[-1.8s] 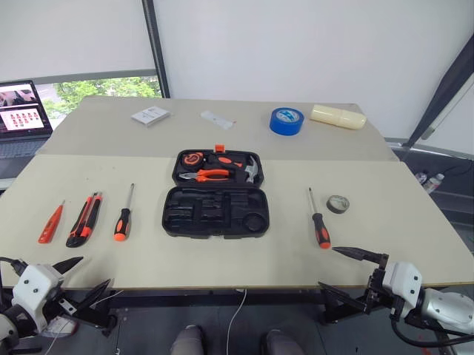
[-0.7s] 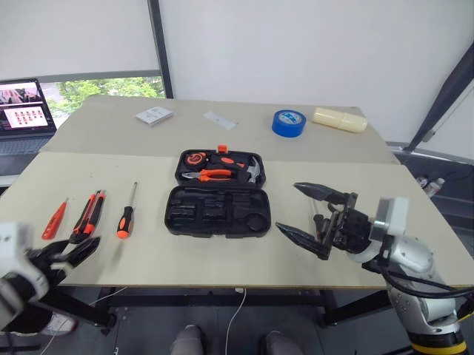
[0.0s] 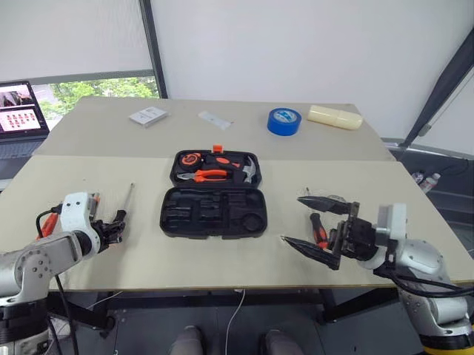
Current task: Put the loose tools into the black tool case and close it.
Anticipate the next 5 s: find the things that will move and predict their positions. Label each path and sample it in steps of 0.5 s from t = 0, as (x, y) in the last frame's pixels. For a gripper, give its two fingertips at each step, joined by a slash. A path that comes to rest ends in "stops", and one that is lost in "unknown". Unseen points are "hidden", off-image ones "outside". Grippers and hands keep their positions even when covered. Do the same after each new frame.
orange-black flathead screwdriver: (121, 219) (195, 189) (209, 190) (209, 192) (209, 192) (210, 193) (209, 194) (206, 195) (206, 195) (207, 195) (201, 195)
orange-black Phillips screwdriver: (317, 224) (323, 225) (323, 224) (323, 224) (323, 224) (323, 225) (322, 224) (318, 222) (317, 221) (318, 222) (260, 190)
orange voltage tester pen: (48, 225) (56, 221) (56, 219) (57, 218) (57, 218) (58, 218) (56, 220) (55, 223) (56, 224) (55, 223) (46, 228)
orange-black utility knife: (82, 220) (88, 217) (89, 215) (89, 215) (90, 215) (91, 215) (89, 217) (88, 219) (88, 219) (87, 219) (80, 223)
left gripper: (113, 224)/(125, 224) (188, 187)/(191, 193) (202, 187)/(202, 194) (205, 188)/(205, 195) (213, 187)/(213, 193) (218, 189)/(218, 193) (201, 190)/(208, 206) (187, 217)/(195, 249) (189, 231)/(197, 267) (196, 225)/(207, 260) (163, 210)/(184, 230)
right gripper: (297, 199)/(281, 237) (323, 189)/(306, 221) (333, 194)/(315, 225) (334, 195)/(316, 227) (336, 191)/(316, 221) (338, 192)/(316, 219) (357, 206)/(331, 227) (375, 233)/(344, 244) (358, 237)/(334, 244) (325, 220)/(315, 231) (269, 190)/(265, 199)

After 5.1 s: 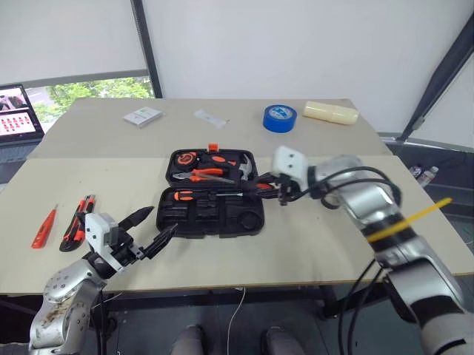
orange-black Phillips screwdriver: (243, 183) (232, 197) (230, 198) (228, 200) (227, 201) (226, 201) (225, 202) (226, 202) (230, 202) (228, 204) (235, 204)
orange voltage tester pen: (44, 229) (44, 228) (44, 228) (43, 229) (42, 229) (41, 231) (40, 232) (40, 231) (45, 225) (47, 225) (84, 196)
black electrical tape roll: (332, 200) hidden hidden hidden (332, 199) (331, 199) (331, 199) (329, 199) hidden hidden (344, 206)
left gripper: (154, 206)/(178, 224) (149, 209)/(174, 226) (148, 207)/(173, 224) (147, 206)/(173, 223) (138, 209)/(165, 225) (97, 229)/(128, 238) (55, 248)/(92, 251) (0, 274)/(38, 266) (6, 240)/(27, 237) (41, 218)/(63, 214) (89, 186)/(99, 189)
right gripper: (253, 182)/(250, 192) (244, 192)/(243, 201) (232, 191)/(231, 198) (219, 189)/(218, 194) (211, 192)/(210, 196) (221, 191)/(219, 202) (230, 191)/(227, 207) (253, 187)/(245, 218) (269, 173)/(257, 213) (267, 167)/(258, 206) (288, 164)/(279, 201)

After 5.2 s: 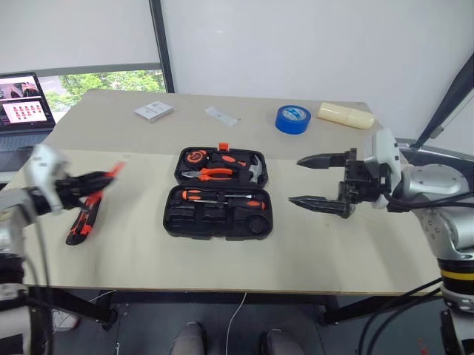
orange voltage tester pen: (98, 185) (193, 203) (196, 205) (194, 204) (195, 204) (193, 205) (188, 207) (192, 206) (193, 206) (191, 207) (194, 206)
orange-black utility knife: (85, 217) hidden (82, 218) (82, 218) hidden (83, 219) (77, 223) (83, 220) (86, 219) (104, 214) (165, 198)
black electrical tape roll: (344, 206) (336, 203) (339, 205) (338, 203) (340, 203) (338, 203) (332, 201) (335, 203) (336, 204) (336, 203) (340, 205)
left gripper: (108, 173)/(113, 178) (191, 200)/(190, 208) (193, 202)/(191, 210) (195, 198)/(193, 207) (203, 189)/(203, 194) (202, 198)/(202, 202) (162, 212)/(170, 216) (33, 252)/(70, 255) (36, 239)/(71, 234) (98, 213)/(117, 218) (158, 195)/(164, 209)
right gripper: (297, 163)/(288, 199) (302, 173)/(294, 206) (304, 177)/(294, 209) (303, 179)/(293, 212) (304, 185)/(295, 217) (307, 188)/(297, 219) (305, 187)/(293, 220) (302, 209)/(295, 248) (293, 197)/(284, 236) (294, 190)/(285, 230) (307, 191)/(298, 232)

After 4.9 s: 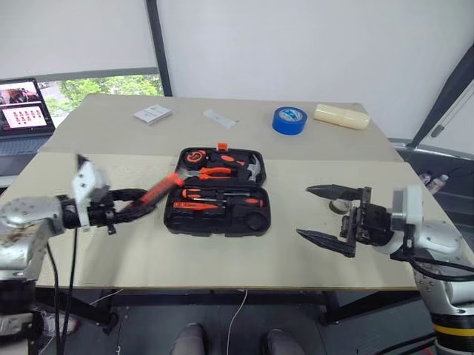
orange-black utility knife: (154, 195) (207, 212) (202, 218) (205, 220) (207, 220) (204, 225) (207, 225) (203, 224) stops
black electrical tape roll: (341, 205) (338, 203) (338, 203) (340, 204) (341, 206) (336, 206) (339, 207) (334, 203) (337, 204) (318, 208) (285, 214)
left gripper: (148, 192)/(156, 206) (197, 208)/(196, 219) (194, 212)/(193, 225) (210, 206)/(210, 210) (215, 207)/(215, 211) (216, 215)/(215, 219) (213, 217)/(213, 224) (184, 216)/(190, 244) (190, 209)/(204, 241) (191, 214)/(206, 246) (186, 222)/(200, 254)
right gripper: (305, 189)/(296, 230) (315, 198)/(304, 240) (318, 204)/(307, 243) (322, 203)/(310, 240) (324, 208)/(311, 244) (328, 208)/(314, 241) (347, 208)/(328, 238) (392, 222)/(366, 242) (351, 201)/(334, 221) (316, 201)/(304, 220) (285, 207)/(275, 226)

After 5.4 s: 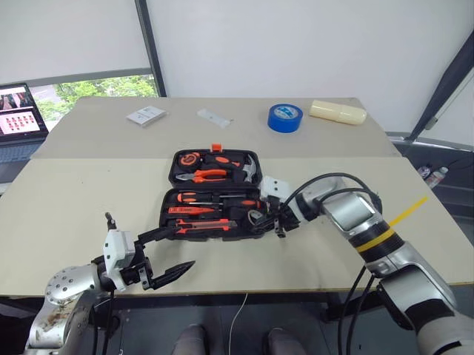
orange-black flathead screwdriver: (203, 197) (203, 197) (201, 197) (204, 200) (214, 213) (224, 227) (224, 230) (224, 229) hidden hidden hidden
orange-black Phillips screwdriver: (232, 203) (232, 203) (230, 203) (234, 206) (244, 220) (254, 235) (255, 239) (255, 238) hidden hidden hidden
orange voltage tester pen: (190, 210) (190, 210) (188, 210) (191, 214) (200, 229) (209, 243) (210, 247) (210, 247) hidden hidden hidden
orange-black utility knife: (201, 226) (201, 226) (200, 226) (203, 229) (213, 246) (222, 263) (223, 268) (224, 267) hidden hidden hidden
black electrical tape roll: (258, 218) (255, 219) (252, 220) (256, 225) (268, 242) (281, 259) (283, 264) (283, 263) hidden hidden hidden
black tool case: (214, 196) (213, 196) (211, 195) (215, 198) (226, 213) (236, 227) (237, 231) (238, 230) (239, 232) (240, 235) (241, 238)
left gripper: (182, 228)/(196, 261) (173, 213)/(181, 237) (161, 195)/(164, 206) (159, 187)/(160, 191) (155, 195)/(164, 200) (152, 202)/(169, 209) (188, 199)/(192, 203) (199, 197)/(199, 201) (187, 200)/(190, 205) (167, 206)/(172, 213) (146, 213)/(155, 220)
right gripper: (261, 212)/(251, 230) (262, 201)/(256, 214) (264, 188)/(261, 194) (263, 185)/(261, 189) (291, 192)/(283, 200) (319, 198)/(305, 210) (294, 192)/(291, 197) (279, 196)/(279, 200) (287, 206)/(286, 211) (304, 221)/(301, 227) (320, 236)/(316, 244)

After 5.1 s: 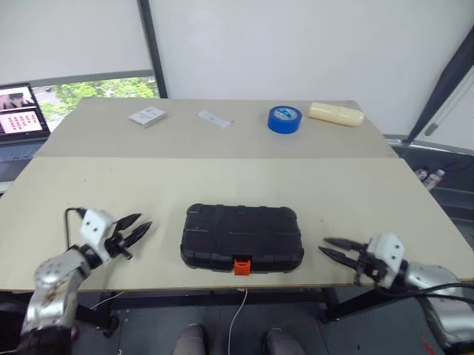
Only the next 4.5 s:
black tool case: (241, 238) (239, 234) (238, 225) (239, 220) (238, 220) (237, 221) (236, 222) (234, 223) (229, 222) (230, 222)
left gripper: (141, 214)/(152, 222) (180, 205)/(181, 209) (179, 214)/(179, 217) (188, 205)/(188, 207) (212, 207)/(212, 210) (237, 210)/(237, 213) (241, 212)/(241, 215) stops
right gripper: (324, 239)/(318, 247) (290, 266)/(290, 270) (283, 234)/(282, 237) (289, 222)/(288, 224) (279, 231)/(278, 233) (269, 239)/(268, 242) (266, 243)/(266, 246) (259, 242)/(259, 245) (253, 240)/(253, 243) (254, 242)/(254, 245)

